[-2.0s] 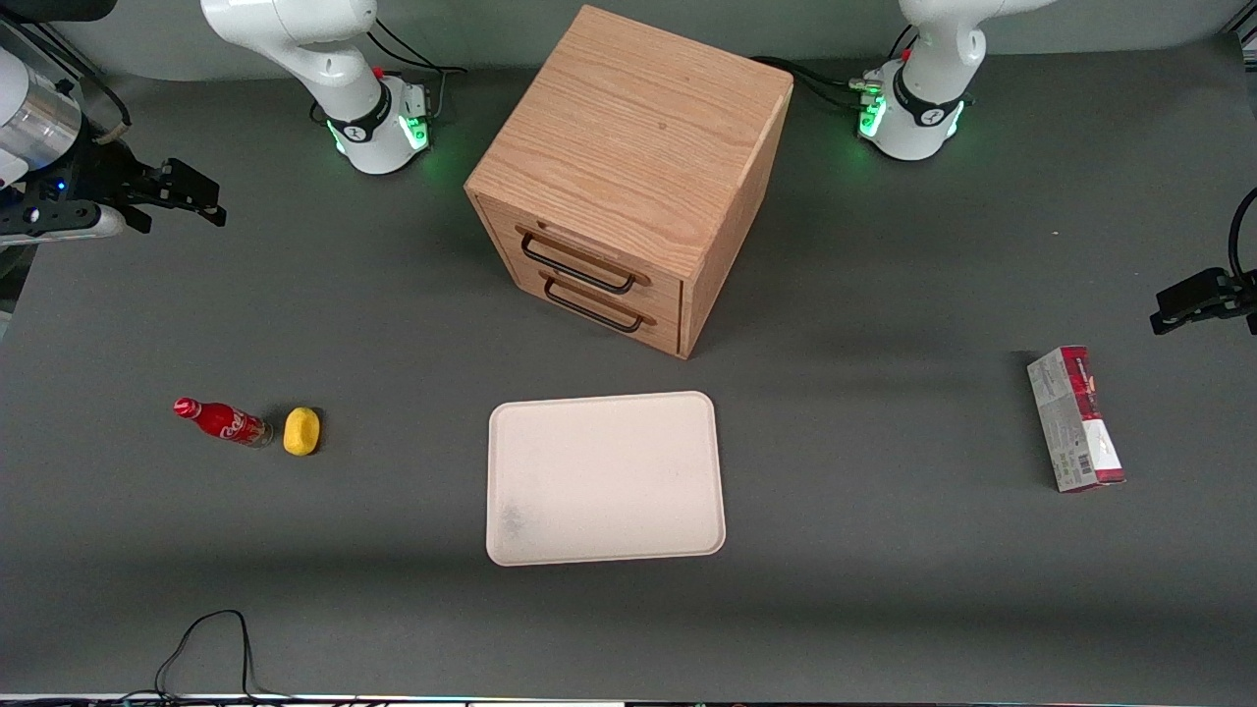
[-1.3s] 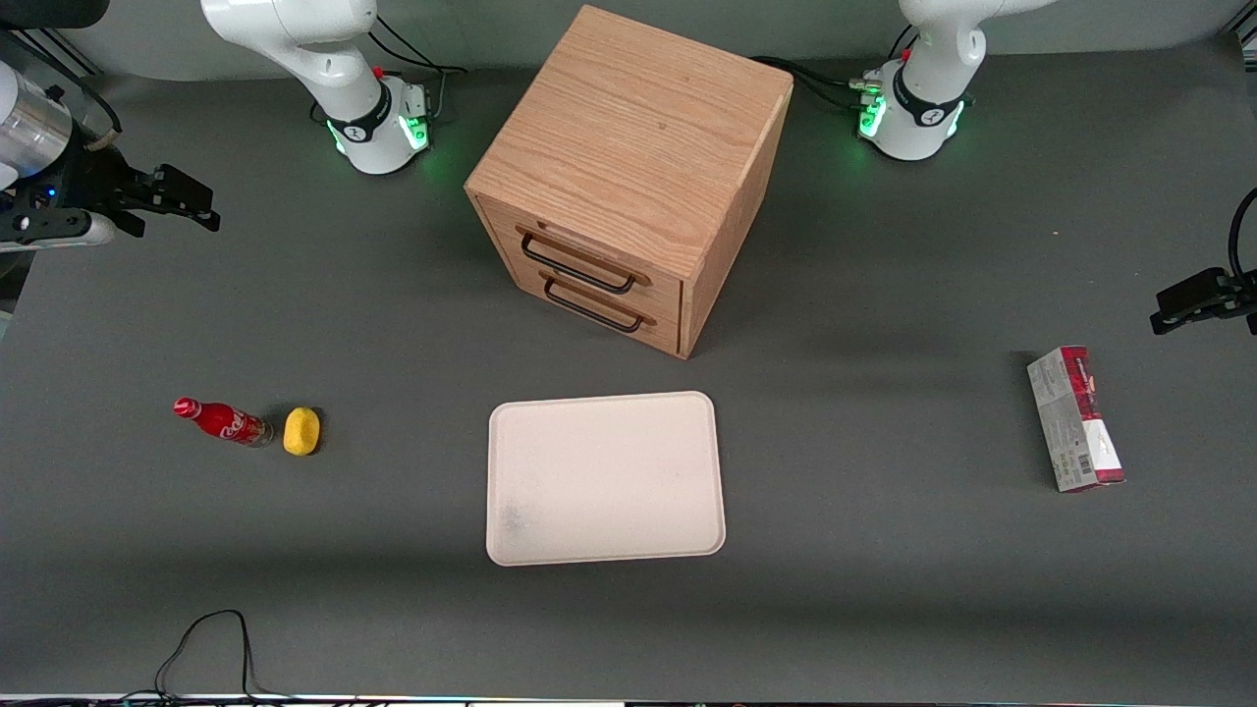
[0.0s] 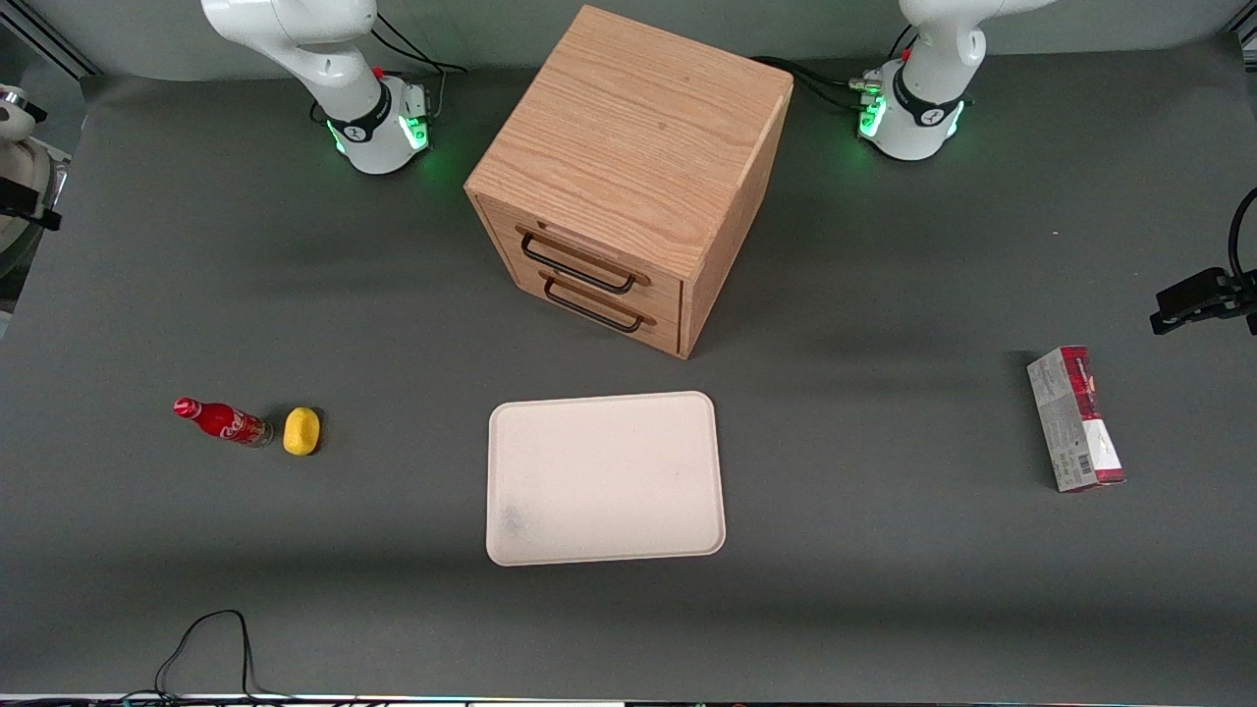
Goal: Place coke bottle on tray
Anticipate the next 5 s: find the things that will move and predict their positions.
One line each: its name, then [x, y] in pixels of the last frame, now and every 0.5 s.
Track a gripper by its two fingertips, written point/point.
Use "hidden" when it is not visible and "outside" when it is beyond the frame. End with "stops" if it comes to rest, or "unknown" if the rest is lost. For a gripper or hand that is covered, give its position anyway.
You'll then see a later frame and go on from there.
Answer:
gripper: outside/[61, 226] outside/[24, 230] outside/[47, 243] [34, 282]/[93, 277] [97, 366]/[160, 366] [115, 400]/[177, 399] [133, 406]/[192, 406] [146, 406]/[203, 406] [165, 409]/[221, 407] [181, 409]/[214, 409] [190, 410]/[209, 409]

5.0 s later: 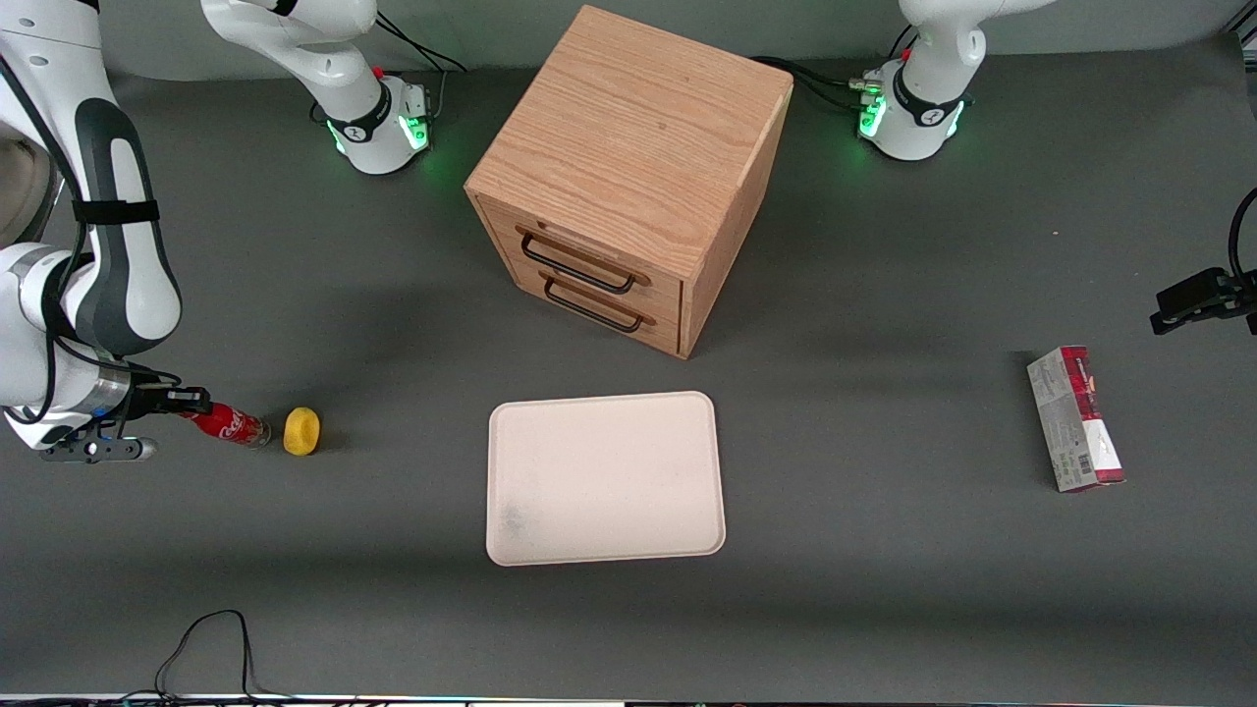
red coke bottle: [226, 422] [225, 388] [184, 312] [173, 304] [243, 330] [360, 377] [422, 420] [457, 461] [492, 501] [498, 509] [499, 512]
gripper: [190, 409]/[209, 409] [184, 379]/[202, 378] [130, 290]/[150, 289] [103, 268]/[125, 267] [187, 320]/[210, 322] [326, 364]/[348, 370] [401, 411]/[422, 418] [442, 475]/[461, 482] [469, 486]/[486, 495] [476, 489]/[493, 497] [465, 487]/[502, 504]

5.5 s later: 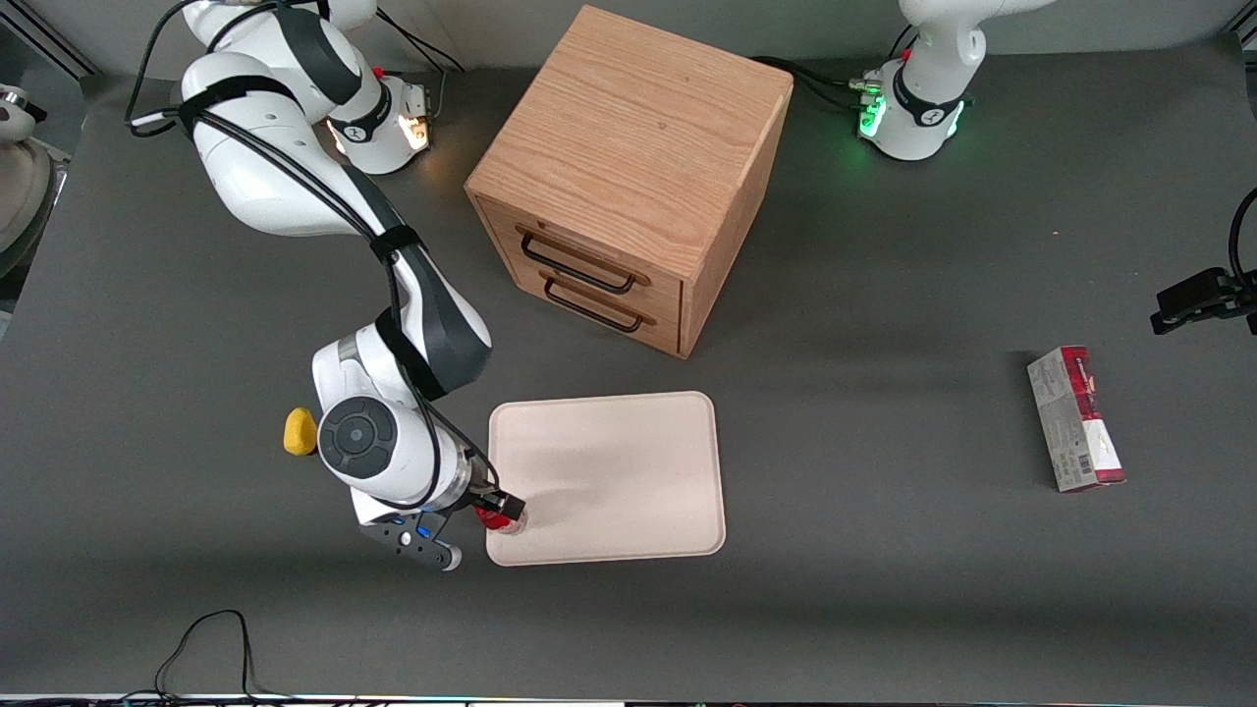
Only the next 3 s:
gripper: [457, 482]/[510, 506] [457, 482]/[510, 506] [453, 486]/[506, 512] [387, 460]/[442, 488] [305, 415]/[363, 433] [236, 351]/[297, 360] [173, 283]/[237, 282]

